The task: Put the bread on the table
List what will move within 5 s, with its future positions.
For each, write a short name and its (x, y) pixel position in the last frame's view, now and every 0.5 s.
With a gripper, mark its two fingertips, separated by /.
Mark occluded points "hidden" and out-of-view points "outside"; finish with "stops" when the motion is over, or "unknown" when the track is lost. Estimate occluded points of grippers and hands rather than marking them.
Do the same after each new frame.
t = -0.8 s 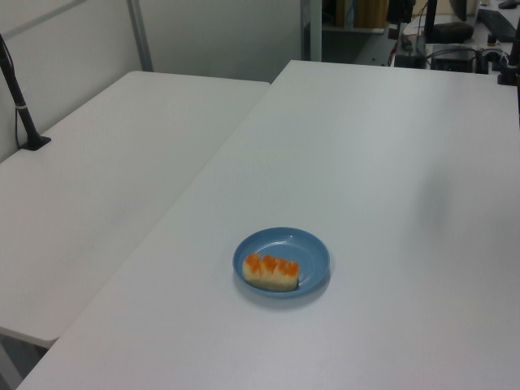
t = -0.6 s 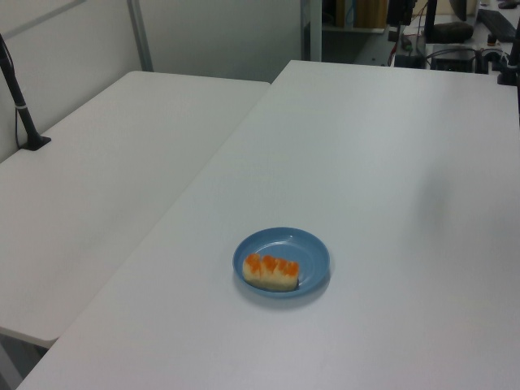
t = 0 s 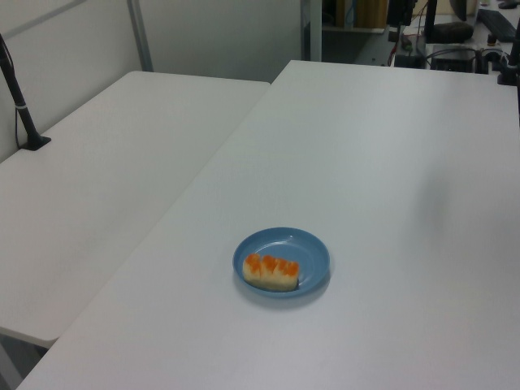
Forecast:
bread loaf: (271, 272) (271, 272) (271, 272) (271, 272) (271, 272) (271, 272) (271, 272) (271, 272) (270, 272) (269, 272) (267, 230)
gripper: (404, 25)/(393, 41) (404, 25)/(392, 41) (401, 26)/(391, 42) (398, 32)/(392, 48) (387, 65)/(387, 81) (341, 144)/(328, 160) (301, 204)/(285, 221) (283, 241)/(264, 259) (279, 254)/(264, 271) (269, 265)/(266, 269) (263, 234)/(261, 236)

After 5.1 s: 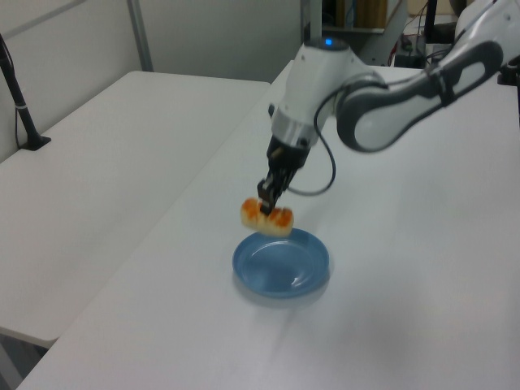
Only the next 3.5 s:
bread loaf: (266, 218) (301, 153) (331, 143) (349, 147) (361, 148) stops
gripper: (266, 211)/(264, 213) (300, 147)/(298, 148) (330, 136)/(330, 137) (348, 139)/(347, 141) (363, 137)/(358, 143) (384, 102)/(371, 116) (390, 48)/(373, 60) (392, 30)/(379, 44)

